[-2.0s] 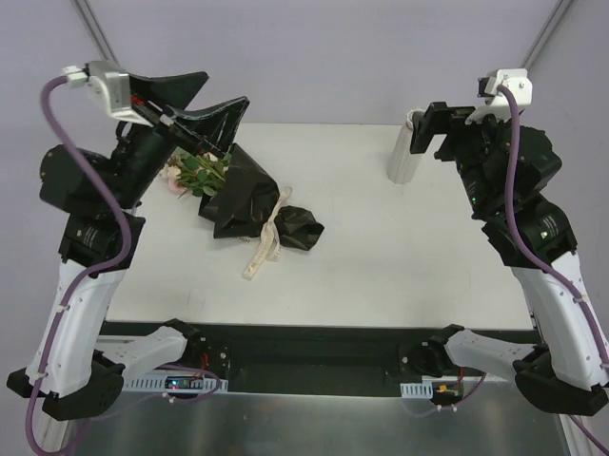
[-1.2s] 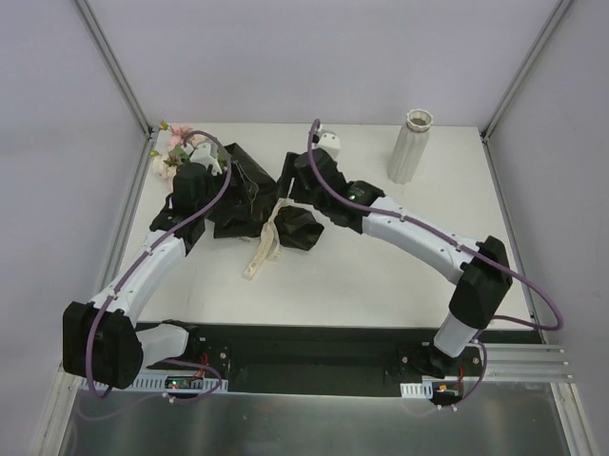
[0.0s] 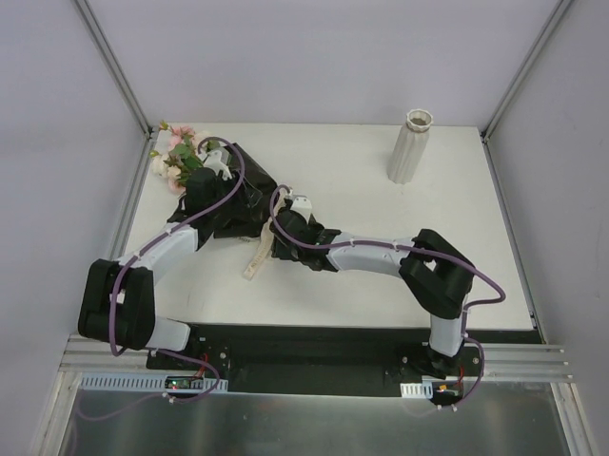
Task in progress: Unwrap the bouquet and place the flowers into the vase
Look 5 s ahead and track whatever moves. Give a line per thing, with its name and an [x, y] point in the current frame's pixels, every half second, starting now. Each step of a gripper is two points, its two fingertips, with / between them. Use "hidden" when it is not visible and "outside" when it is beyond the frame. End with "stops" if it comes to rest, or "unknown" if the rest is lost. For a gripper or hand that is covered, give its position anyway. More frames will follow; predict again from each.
cream ribbon: [267, 236] [267, 236] [268, 235] [270, 229] [272, 224] [271, 228] [270, 229] [272, 228] [280, 223] stops
robot's left gripper: [251, 195]/[261, 193] [264, 202]/[269, 201] stops
robot's right gripper: [273, 247]/[281, 247] [272, 244]/[281, 244] [281, 245]/[282, 245] [286, 200]/[286, 200] [343, 149]/[343, 149] [343, 155]/[358, 157] [273, 201]/[284, 196] [271, 217]/[277, 215] [266, 236]/[268, 235] [273, 211]/[280, 209] [264, 228]/[269, 227]

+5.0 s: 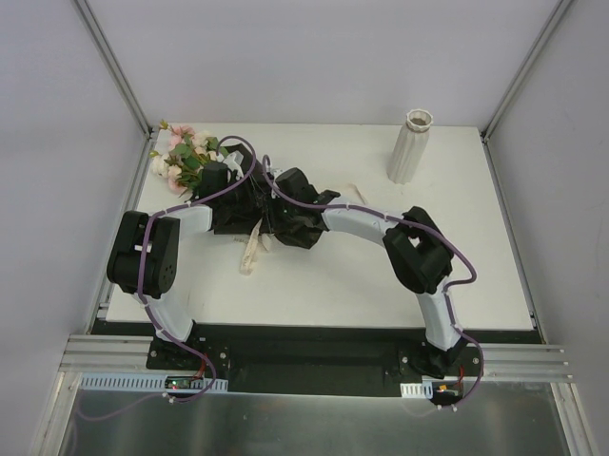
robot's right gripper: [261, 230]/[266, 229] [268, 225]/[279, 223] [263, 214]/[272, 214] [261, 213]/[270, 214] [262, 222]/[267, 221] [267, 221]/[267, 221] [275, 199]/[275, 199] [262, 215]/[273, 210] [258, 228]/[271, 216] [263, 225]/[272, 216] [269, 239]/[279, 230]

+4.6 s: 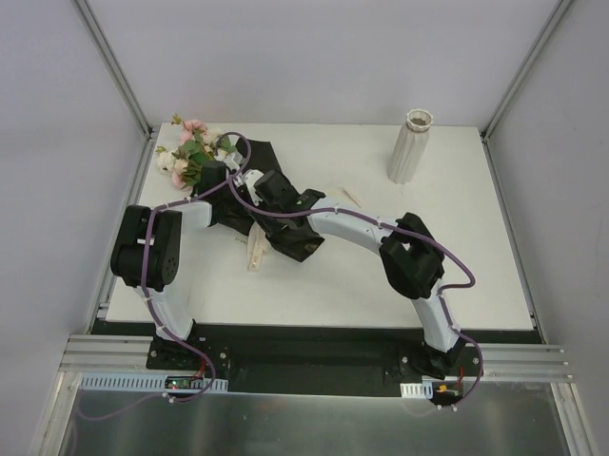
cream ribbon: [276, 227] [274, 229] [273, 231] [273, 230] [276, 225] [287, 225] [289, 225] [288, 226] [279, 222] [263, 213] [252, 224]
robot's left gripper: [266, 202]/[271, 200] [260, 198]/[272, 194] [248, 232]/[255, 228] [253, 256]/[264, 243] [286, 240]/[286, 240] [285, 224]/[299, 221] [255, 242]/[269, 238] [269, 231]/[273, 230] [267, 225]/[267, 225] [231, 190]/[231, 190] [188, 224]/[192, 224]
robot's right gripper: [263, 226]/[272, 218] [273, 234]/[283, 226] [269, 228]/[280, 221] [270, 229]/[283, 219] [291, 217]/[306, 211] [310, 200]/[325, 199] [300, 206]/[314, 203] [302, 200]/[317, 198] [312, 211]/[324, 213] [309, 198]/[320, 201] [310, 197]/[324, 199]

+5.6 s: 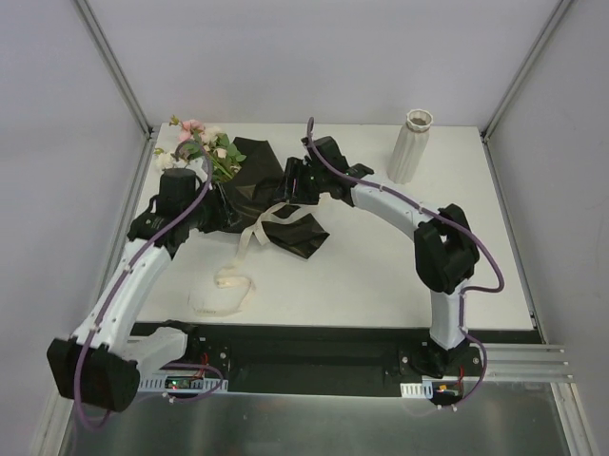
cream ribbon: [246, 256] [246, 256] [247, 256] [259, 240] [294, 186] [397, 158] [473, 195] [464, 252] [458, 262] [462, 266] [462, 266]
robot's left gripper: [231, 218]/[239, 216] [255, 189]/[255, 189] [260, 195]/[260, 195] [256, 203]/[256, 203] [254, 204]/[254, 204] [254, 204]/[254, 204] [254, 204]/[254, 204] [253, 200]/[257, 198] [247, 187]/[259, 178] [226, 244]/[243, 235] [206, 251]/[223, 239]
robot's right gripper: [275, 197]/[290, 200] [269, 205]/[281, 212] [268, 207]/[271, 209] [279, 187]/[279, 187] [325, 78]/[325, 78] [479, 5]/[479, 5] outside [505, 193]/[505, 193] [458, 248]/[462, 254] [334, 221]/[367, 211] [271, 244]/[281, 221]

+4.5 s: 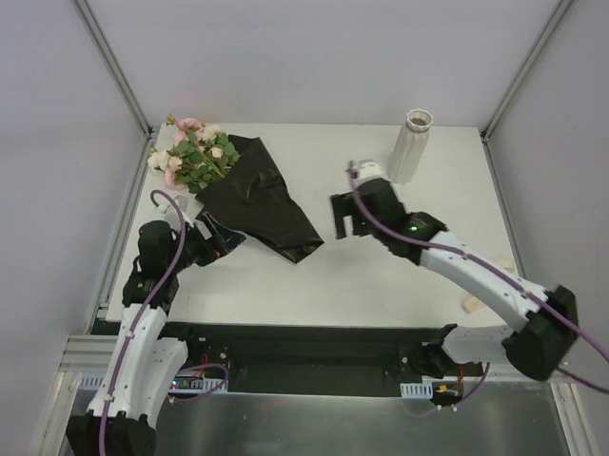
black wrapping paper: [258, 200] [258, 200] [272, 193] [286, 186] [289, 188] [289, 188] [289, 190] [284, 195] [272, 205] stops
robot's left gripper: [227, 244]/[243, 235] [206, 251]/[223, 239] [225, 247]/[240, 237] [250, 245]/[264, 238] [240, 233]/[256, 229] [236, 231]/[253, 229] [218, 220]/[237, 218] [156, 220]/[181, 212] [160, 214]/[186, 205] [245, 210]/[263, 200] [290, 218]/[296, 215]
robot's right gripper: [337, 220]/[370, 212] [271, 244]/[281, 221] [293, 197]/[294, 196] [337, 191]/[365, 187] [292, 194]/[315, 189] [290, 197]/[305, 203] [275, 214]/[278, 214] [242, 252]/[251, 235] [253, 240]/[272, 222] [290, 231]/[313, 224] [319, 220]/[342, 214]

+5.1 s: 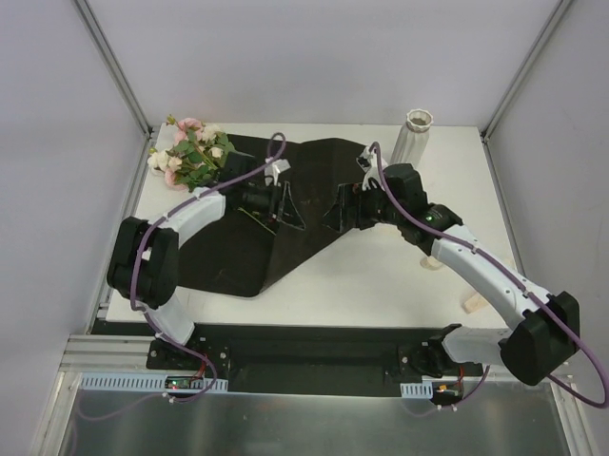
black wrapping paper: [269, 208] [278, 221] [282, 225] stops
white rose stem: [236, 169] [236, 169] [236, 169] [236, 169] [236, 169] [237, 168] [239, 166] [245, 117] [269, 168] [282, 208] [279, 210]
robot's left gripper: [299, 227]/[305, 225] [311, 292]/[331, 303] [262, 229]/[283, 227] [245, 184]/[258, 168] [240, 179]/[251, 164] [239, 172]/[248, 159] [245, 176]/[246, 174] [251, 123]/[251, 123] [278, 171]/[278, 171] [282, 225]/[282, 225] [280, 227]/[280, 227]
robot's right gripper: [323, 220]/[346, 214] [352, 222]/[380, 219] [348, 237]/[362, 233] [337, 267]/[337, 267] [337, 270]/[337, 270] [347, 270]/[347, 270] [352, 260]/[352, 260] [360, 244]/[360, 243] [323, 203]/[342, 204] [291, 204]/[302, 210] [279, 207]/[284, 210]

